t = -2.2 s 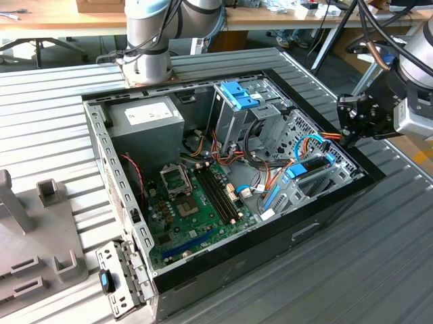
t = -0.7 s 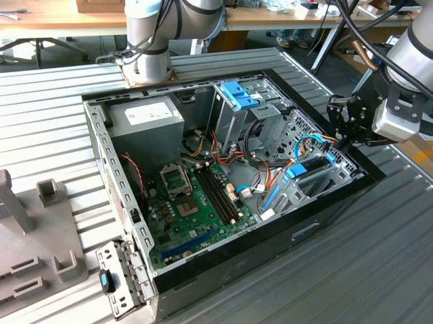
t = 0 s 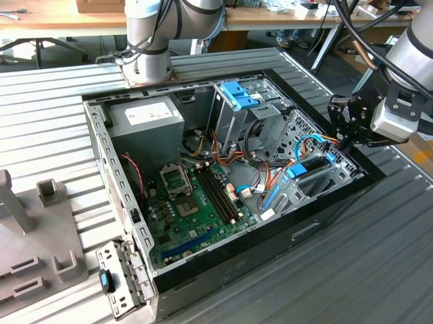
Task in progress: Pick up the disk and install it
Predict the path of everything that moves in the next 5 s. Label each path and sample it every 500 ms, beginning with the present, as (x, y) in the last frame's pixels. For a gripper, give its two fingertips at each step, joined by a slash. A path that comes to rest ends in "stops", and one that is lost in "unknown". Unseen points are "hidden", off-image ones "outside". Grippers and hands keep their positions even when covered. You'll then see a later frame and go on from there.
SATA power cable connector: (340, 148) (341, 148) (339, 150) (338, 151) (338, 151) (338, 153) (339, 154) (339, 155) (339, 156) stops
gripper: (343, 145)/(346, 147) (344, 146)/(347, 148) (342, 147)/(345, 149) (341, 148)/(344, 150) (341, 148)/(345, 150) (341, 149)/(345, 151) (343, 150)/(346, 152) (344, 152)/(347, 154) (343, 152)/(347, 155) (338, 155)/(342, 158) (338, 155)/(342, 158)

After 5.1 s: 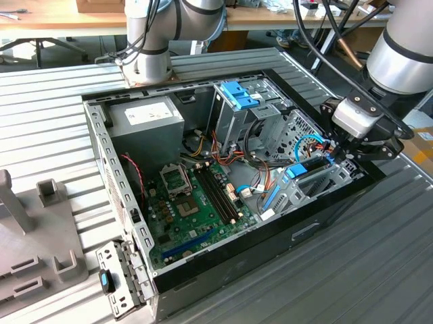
SATA power cable connector: (336, 158) (333, 158) (328, 158) (326, 158) (325, 159) (322, 159) (320, 159) (318, 160) stops
gripper: (338, 156)/(341, 158) (336, 156)/(340, 159) (332, 157)/(335, 159) (330, 157)/(333, 159) (326, 156)/(329, 159) (323, 156)/(326, 159) (322, 157)/(325, 159) (322, 157)/(325, 160) (321, 157)/(324, 160) (321, 157)/(324, 160) (318, 156)/(321, 159)

